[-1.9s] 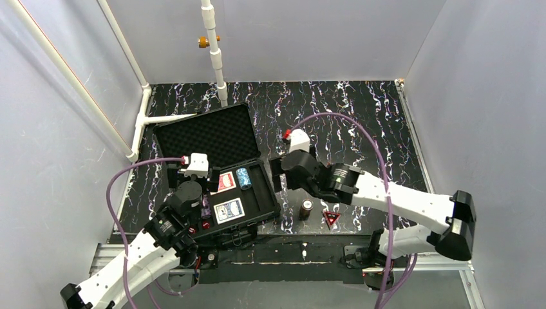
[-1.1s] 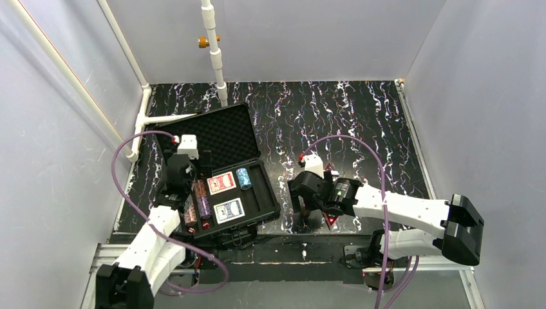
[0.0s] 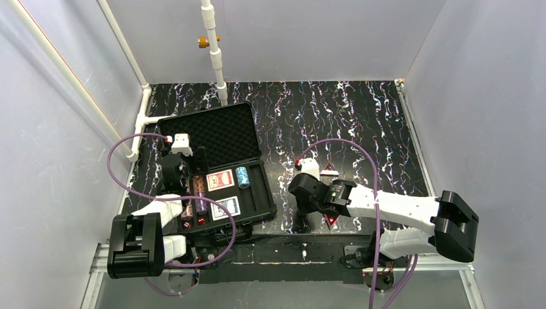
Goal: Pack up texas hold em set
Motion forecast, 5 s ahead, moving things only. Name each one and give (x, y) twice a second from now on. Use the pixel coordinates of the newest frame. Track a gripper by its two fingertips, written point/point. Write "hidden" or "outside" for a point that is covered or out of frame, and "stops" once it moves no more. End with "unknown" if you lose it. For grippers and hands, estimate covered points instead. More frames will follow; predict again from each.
robot's left gripper: (182, 153)/(205, 155) (181, 153)/(204, 154) (175, 147)/(200, 147) (169, 162)/(195, 159) (175, 176)/(200, 173) stops
robot's right gripper: (299, 204)/(310, 201) (299, 208)/(311, 204) (299, 205)/(311, 201) (280, 187)/(292, 182) (260, 192)/(271, 186) (247, 190)/(257, 182) (242, 187)/(251, 180) (243, 193)/(252, 185) (244, 207)/(257, 195) (253, 203)/(254, 202) (253, 209)/(254, 209)

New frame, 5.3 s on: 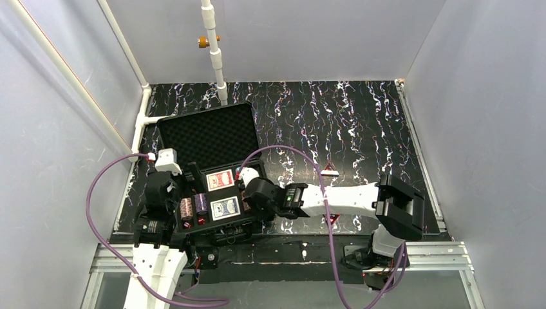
robot's left gripper: (178, 176)/(203, 174) (178, 177)/(203, 174) (175, 179)/(199, 172) (204, 169)/(224, 169) (255, 158)/(274, 168) (280, 152)/(293, 168) (292, 152)/(301, 166) (294, 144)/(302, 157) (305, 149)/(313, 159) (318, 154)/(329, 167) (317, 158)/(333, 170)
robot's right gripper: (253, 211)/(254, 210) (247, 208)/(249, 206) (244, 198)/(262, 183) (289, 165)/(314, 161) (318, 172)/(344, 174) (322, 172)/(348, 174) (323, 171)/(350, 173) (323, 171)/(350, 172) (328, 154)/(357, 157) (334, 156)/(363, 159) (342, 149)/(372, 153)

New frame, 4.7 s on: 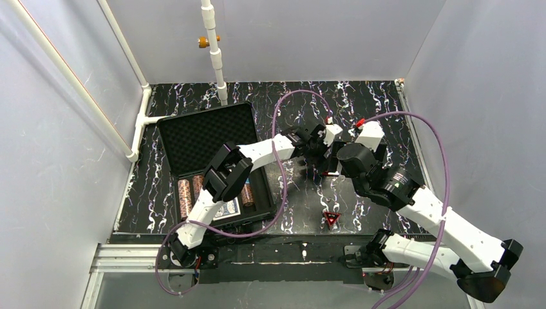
robot's left gripper: (317, 154)/(329, 168) (318, 158)/(334, 171) (325, 162)/(342, 175) (326, 163)/(341, 175) (329, 166)/(340, 175) (328, 167)/(339, 175) (323, 169)/(334, 178) (319, 164)/(330, 172) (300, 164)/(312, 173) (281, 160)/(294, 168) (240, 160)/(255, 164)
robot's right gripper: (335, 156)/(364, 159) (342, 149)/(372, 153) (344, 150)/(374, 154) (345, 151)/(375, 155) (344, 151)/(374, 155) (343, 152)/(373, 156) (342, 152)/(371, 156) (340, 148)/(369, 152) (341, 142)/(370, 146) (342, 135)/(369, 138) (334, 139)/(360, 139)

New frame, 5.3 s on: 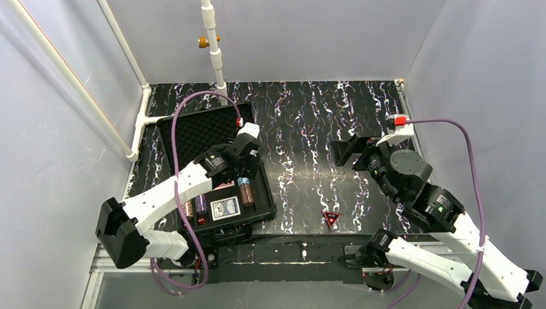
robot's left gripper: (237, 162)/(251, 167) (228, 167)/(241, 174) (225, 173)/(238, 180) (222, 175)/(235, 181) (221, 174)/(234, 181) (217, 174)/(234, 182) (206, 169)/(230, 177) (203, 165)/(229, 170) (199, 170)/(225, 174) stops
robot's right gripper: (331, 140)/(357, 140) (328, 142)/(353, 142) (326, 144)/(352, 144) (326, 144)/(352, 144) (326, 145)/(351, 145) (326, 145)/(351, 145) (323, 146)/(349, 146) (317, 155)/(344, 154) (316, 161)/(342, 166) (314, 170)/(337, 179) (320, 188)/(343, 201)

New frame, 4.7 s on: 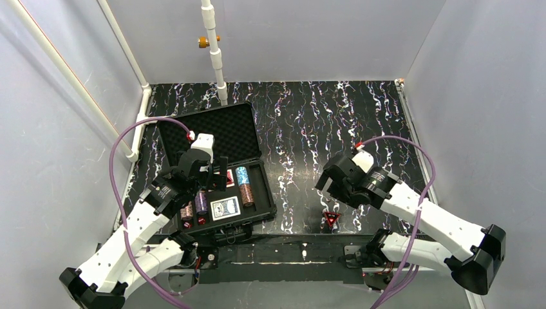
robot's right gripper: (320, 185)/(343, 198) (321, 203)/(343, 216) (320, 208)/(342, 222) (320, 208)/(342, 222) (322, 208)/(343, 220) (323, 210)/(343, 220) (321, 208)/(340, 217) (323, 209)/(335, 214) (315, 210)/(338, 213) (313, 215)/(335, 215) (314, 215)/(335, 216)

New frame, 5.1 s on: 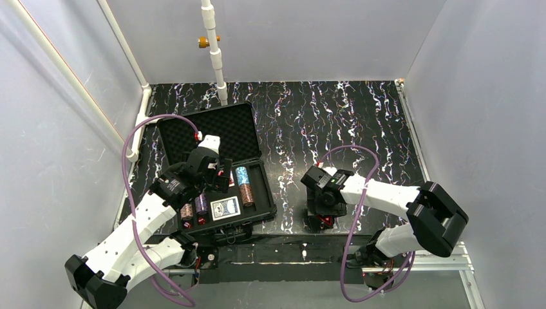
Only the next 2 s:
red triangular button: (327, 219) (327, 219) (326, 217) (317, 202) (297, 189)
robot's left gripper: (199, 174)/(225, 180) (199, 174)/(225, 180) (199, 174)/(225, 180) (192, 172)/(218, 176) (170, 172)/(199, 170)
robot's right gripper: (314, 215)/(335, 215) (314, 215)/(333, 215) (316, 213)/(334, 212) (305, 199)/(323, 198) (278, 192)/(295, 185)

